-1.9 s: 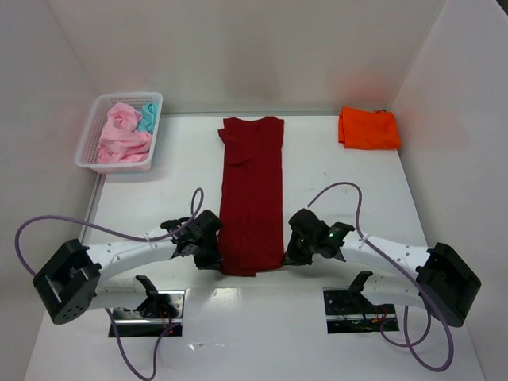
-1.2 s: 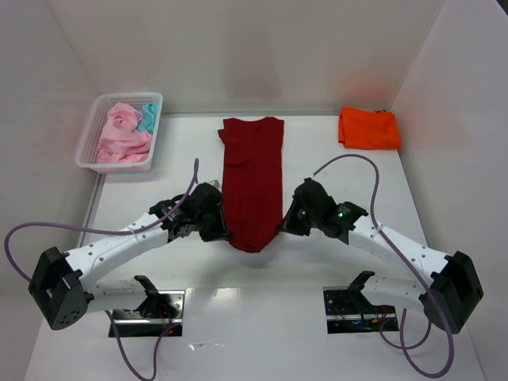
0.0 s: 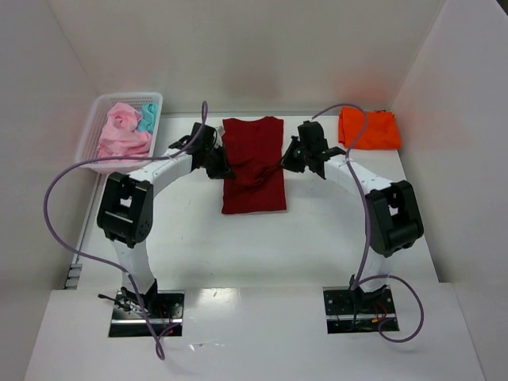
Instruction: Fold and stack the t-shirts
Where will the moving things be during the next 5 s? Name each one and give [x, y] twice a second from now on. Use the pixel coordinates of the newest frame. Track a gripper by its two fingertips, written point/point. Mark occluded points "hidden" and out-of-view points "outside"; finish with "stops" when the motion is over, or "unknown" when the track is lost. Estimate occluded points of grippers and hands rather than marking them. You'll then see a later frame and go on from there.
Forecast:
left gripper: [235, 175]/[233, 177] [229, 171]/[227, 172] [232, 168]/[230, 170] [234, 164]/[231, 165] [235, 166]/[227, 168] [226, 141]/[208, 145] [235, 151]/[217, 154] [243, 160]/[225, 161] [239, 156]/[223, 159] [236, 160]/[225, 162] [232, 163]/[225, 164]
right gripper: [279, 164]/[281, 166] [276, 162]/[277, 164] [276, 160]/[278, 162] [280, 158]/[282, 160] [278, 155]/[284, 161] [276, 142]/[287, 149] [278, 152]/[285, 157] [280, 160]/[284, 163] [282, 153]/[287, 156] [284, 160]/[288, 163] [284, 162]/[288, 165]

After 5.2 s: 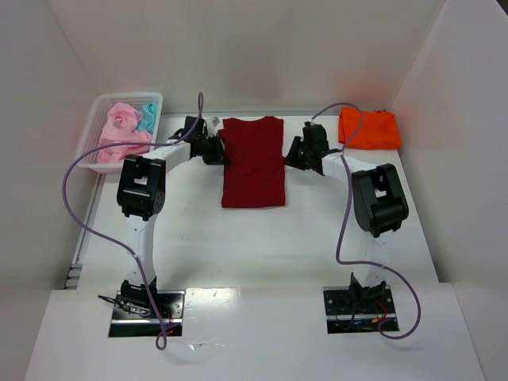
dark red t-shirt: [253, 163] [253, 163] [252, 163] [252, 163] [252, 163] [252, 163] [252, 163] [252, 163] [252, 165] [254, 176] [258, 182]
left gripper: [231, 164]/[225, 164] [226, 161]/[222, 163] [226, 162]/[219, 164] [227, 164]/[210, 168] [226, 177]/[208, 182] [226, 195]/[210, 202] [225, 197]/[215, 203] [224, 201]/[220, 204] [225, 205]/[223, 206] [223, 208]/[222, 209] [226, 191]/[224, 193]
right gripper: [283, 162]/[287, 165] [283, 163]/[286, 166] [281, 164]/[285, 166] [280, 171]/[294, 176] [278, 185]/[295, 190] [276, 200]/[291, 205] [277, 201]/[286, 205] [279, 202]/[283, 205] [282, 202]/[283, 203] [283, 206]/[285, 207] [287, 191]/[288, 193]

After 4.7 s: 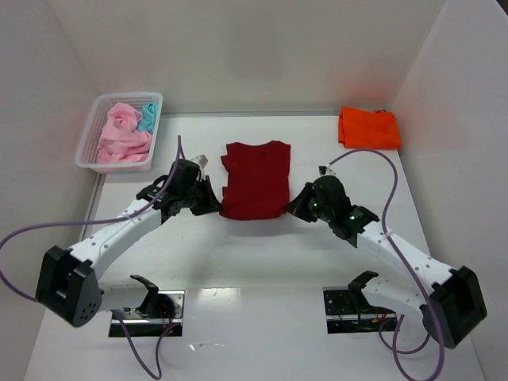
left gripper: [222, 209]/[221, 210] [228, 180]/[227, 181] [229, 164]/[227, 166] [230, 154]/[227, 155] [230, 149]/[222, 152] [234, 141]/[220, 145] [248, 152]/[243, 153] [252, 159]/[247, 160] [256, 165]/[250, 166] [260, 174]/[255, 175] [266, 187]/[261, 189]
right gripper: [284, 208]/[286, 210] [288, 181]/[290, 182] [285, 165]/[287, 166] [282, 152]/[285, 155] [279, 147]/[284, 151] [282, 147]/[287, 152] [284, 172]/[288, 176] [281, 169]/[286, 172] [278, 165]/[284, 169] [277, 162]/[282, 166] [278, 159]/[282, 163]

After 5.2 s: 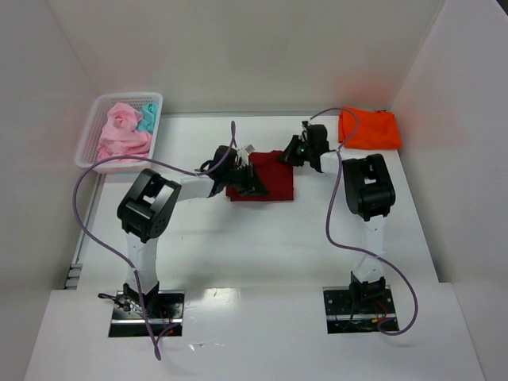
left gripper: [269, 193]/[264, 194] [264, 176]/[251, 178] [262, 161]/[244, 164] [262, 160]/[246, 162] [263, 160]/[249, 161] [261, 158]/[247, 160] [248, 154]/[231, 157] [239, 157]/[220, 159] [239, 166]/[220, 168] [239, 167]/[220, 169] [238, 170]/[219, 172]
right gripper: [279, 158]/[282, 161] [289, 145]/[301, 151] [290, 146]/[306, 154] [290, 164]/[302, 170] [291, 182]/[298, 186] [292, 195]/[297, 198] [289, 172]/[302, 178] [283, 158]/[302, 166] [278, 170]/[298, 177] stops

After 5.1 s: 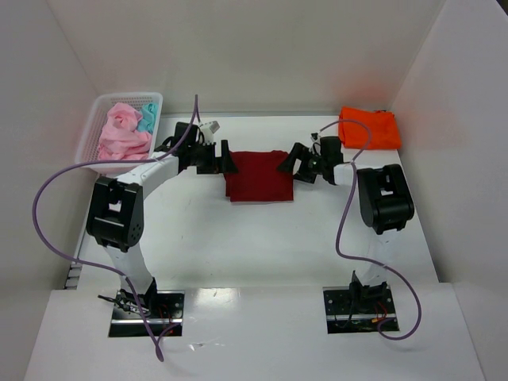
dark red t-shirt: [260, 176] [260, 176] [260, 176] [260, 176] [258, 177] [258, 177] [264, 172] [281, 156] [310, 135] [335, 127] [354, 126]
left gripper: [238, 171]/[219, 173] [238, 171]/[218, 172] [237, 169]/[218, 172] [235, 168]/[215, 170] [234, 168]/[214, 170] [232, 166]/[212, 168] [229, 162]/[207, 165] [223, 158]/[201, 162] [219, 158]/[196, 162] [220, 163]/[198, 164] [223, 164]/[202, 165]
right gripper: [277, 169]/[294, 178] [279, 170]/[294, 181] [282, 169]/[294, 181] [279, 167]/[293, 180] [279, 172]/[291, 181] [282, 176]/[289, 181] [288, 169]/[291, 172] [303, 148]/[305, 150] [331, 123]/[333, 126] [354, 118]/[356, 120] [371, 117]/[373, 120]

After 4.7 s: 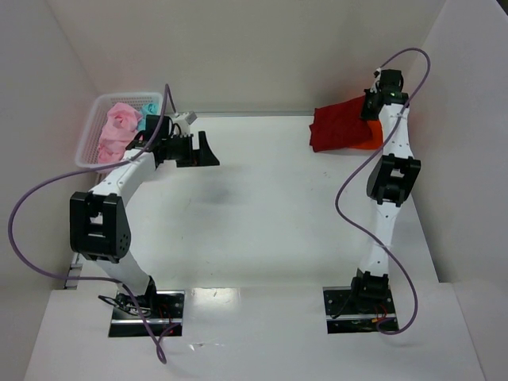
dark red t-shirt: [342, 125] [359, 127] [369, 130] stops
left gripper: [220, 164]/[198, 165] [225, 164]/[203, 165] [225, 164]/[204, 165] [223, 162]/[201, 164] [219, 158]/[196, 166] [215, 159]/[192, 171] [213, 161]/[191, 175] [214, 159]/[193, 172] [214, 159]/[193, 172] [214, 160]/[193, 173] [210, 156]/[190, 171]
right gripper: [360, 117]/[363, 119] [376, 118]/[378, 120] [383, 124]/[387, 126] [376, 122]/[391, 125] [344, 118]/[367, 120] [344, 122]/[358, 124] [353, 126]/[359, 127] [361, 119]/[367, 121] [365, 121]/[370, 123] [363, 124]/[369, 126] [364, 112]/[378, 120]

